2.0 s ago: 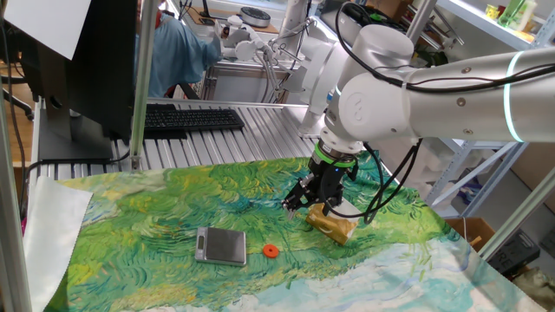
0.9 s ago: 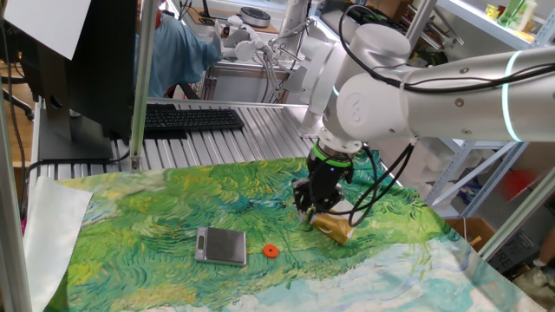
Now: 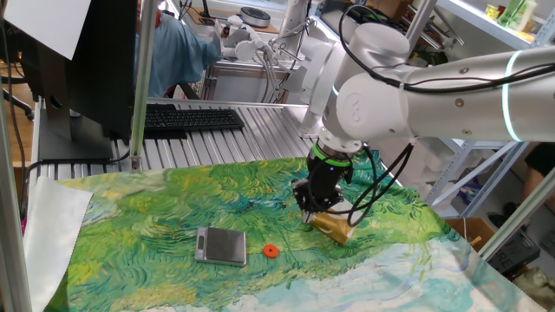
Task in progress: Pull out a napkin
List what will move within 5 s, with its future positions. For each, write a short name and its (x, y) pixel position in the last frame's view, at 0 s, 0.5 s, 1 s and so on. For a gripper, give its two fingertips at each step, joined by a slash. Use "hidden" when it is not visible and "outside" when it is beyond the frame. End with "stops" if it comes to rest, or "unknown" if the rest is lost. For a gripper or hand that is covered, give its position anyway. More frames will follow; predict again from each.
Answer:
gripper: (303, 220)/(303, 220) (305, 214)/(305, 214) (311, 204)/(311, 204) (319, 194)/(319, 194) (328, 185)/(328, 185) (336, 183)/(336, 183) stops

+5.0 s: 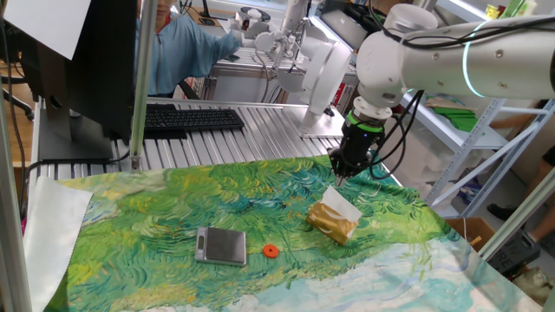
gripper: (335, 184)/(335, 184) (335, 184)/(335, 184) (335, 185)/(335, 185) (335, 184)/(335, 184) (335, 184)/(335, 184) (335, 185)/(335, 185) (335, 184)/(335, 184) (336, 184)/(336, 184) (343, 177)/(343, 177) (354, 164)/(354, 164) (354, 176)/(354, 176)

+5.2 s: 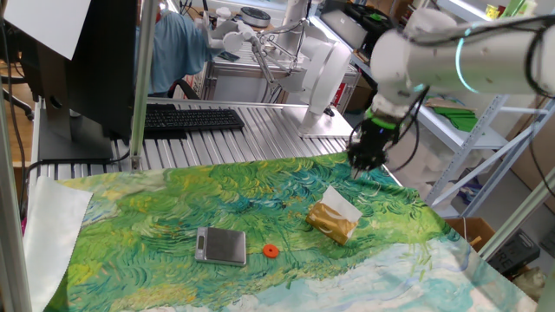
gripper: (352, 176)/(352, 176) (353, 178)/(353, 178) (352, 177)/(352, 177) (352, 177)/(352, 177) (352, 177)/(352, 177) (352, 177)/(352, 177) (352, 177)/(352, 177) (350, 180)/(350, 180) (344, 183)/(344, 183) (343, 186)/(343, 186) (342, 188)/(343, 188)

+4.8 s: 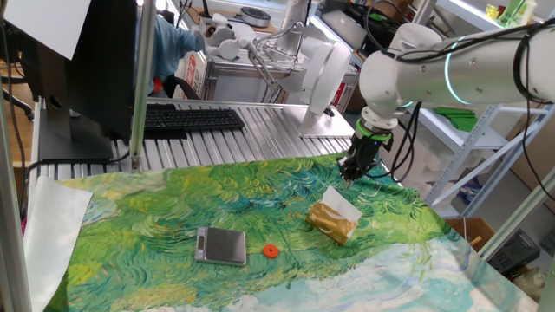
white paper napkin: (341, 205) (341, 205) (341, 205) (341, 205) (341, 205) (341, 205) (342, 205) (341, 200) (348, 194) (368, 193) (369, 194)
gripper: (343, 187)/(343, 187) (339, 190)/(344, 190) (335, 193)/(344, 192) (333, 196)/(344, 194) (332, 199)/(342, 197) (333, 199)/(341, 198) (337, 198)/(337, 198) (344, 188)/(344, 188) (360, 176)/(360, 176) (370, 167)/(370, 167) (371, 170)/(371, 170)

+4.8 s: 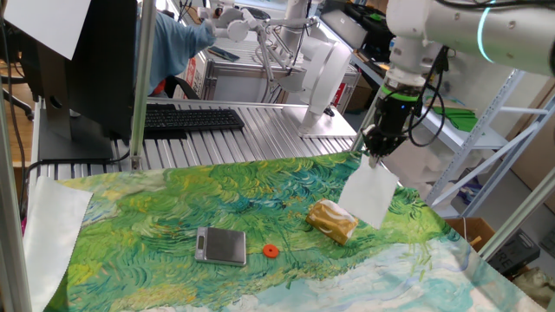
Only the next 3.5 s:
white paper napkin: (369, 192) (370, 198) (365, 208) (362, 216) (343, 242) (330, 259) stops
gripper: (370, 167)/(370, 167) (370, 174)/(370, 174) (366, 189)/(366, 189) stops

